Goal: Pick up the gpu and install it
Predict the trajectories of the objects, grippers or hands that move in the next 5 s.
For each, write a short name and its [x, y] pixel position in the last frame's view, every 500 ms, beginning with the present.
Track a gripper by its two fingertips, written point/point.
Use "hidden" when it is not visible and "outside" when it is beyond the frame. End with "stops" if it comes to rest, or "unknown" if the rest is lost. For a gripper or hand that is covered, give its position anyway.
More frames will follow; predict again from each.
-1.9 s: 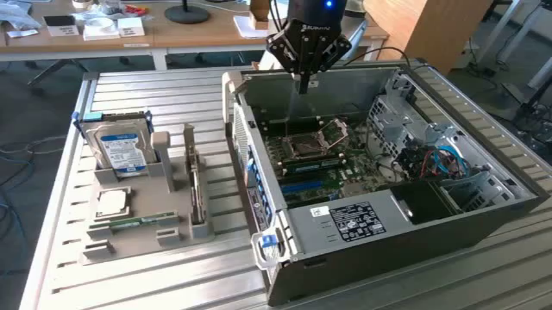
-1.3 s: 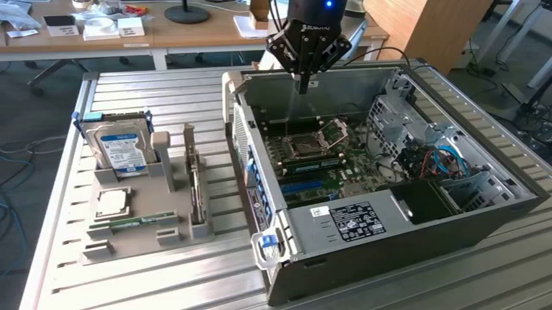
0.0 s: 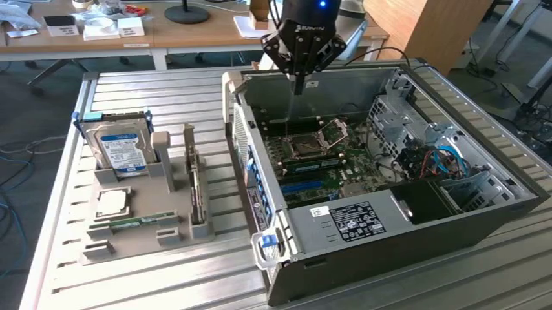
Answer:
gripper: [295, 92]/[295, 92] [287, 92]/[287, 93] [280, 93]/[279, 93] [272, 94]/[271, 94] [263, 95]/[263, 95] [254, 96]/[254, 96] [242, 97]/[242, 97] [230, 99]/[230, 99] [219, 100]/[219, 100] [208, 101]/[208, 101] [198, 103]/[197, 103]

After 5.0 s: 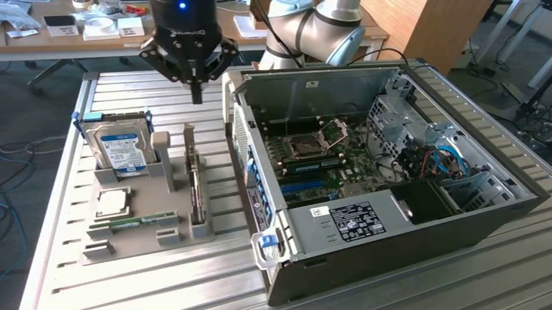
gripper: [198, 103]/[197, 103] [192, 103]/[192, 103] [192, 104]/[191, 104] [192, 108]/[192, 108] [192, 114]/[192, 114] [192, 121]/[192, 121] [192, 124]/[192, 124] [188, 125]/[188, 125] [183, 126]/[182, 126] stops

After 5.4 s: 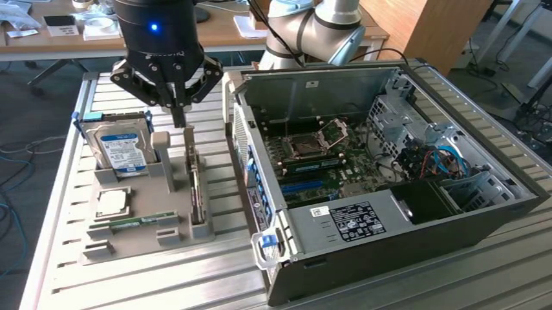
gripper: [182, 126]/[181, 126] [188, 126]/[176, 127] [193, 125]/[170, 127] [193, 126]/[170, 128] [195, 135]/[172, 137] [195, 136]/[172, 138] [195, 136]/[172, 138] [195, 137]/[173, 139] [196, 141]/[174, 143] stops

